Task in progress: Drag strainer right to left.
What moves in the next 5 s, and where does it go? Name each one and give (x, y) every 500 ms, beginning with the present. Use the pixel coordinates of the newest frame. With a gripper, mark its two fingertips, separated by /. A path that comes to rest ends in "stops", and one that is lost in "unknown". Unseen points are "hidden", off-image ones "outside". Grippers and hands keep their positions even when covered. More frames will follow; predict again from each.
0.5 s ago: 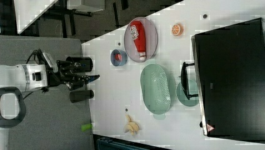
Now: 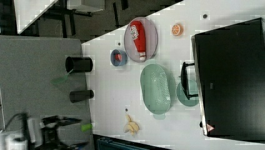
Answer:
green oval strainer: (155, 89) (155, 89) (155, 89) (155, 89) (154, 88) (150, 89) (144, 90) (137, 92) (130, 91) (123, 90) (116, 89)
black robot gripper: (82, 120)/(89, 143) (105, 106)/(111, 126) (129, 91)/(134, 110) (149, 77)/(153, 94) (149, 77)/(153, 94) (147, 80)/(149, 96) (141, 82)/(142, 97) (132, 84)/(134, 99) (126, 84)/(127, 98) (120, 83)/(121, 97) (115, 83)/(115, 96)

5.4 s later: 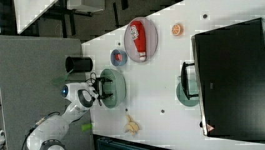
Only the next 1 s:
black robot gripper: (113, 81)/(113, 94) (110, 83)/(111, 96) (95, 90)/(97, 102)

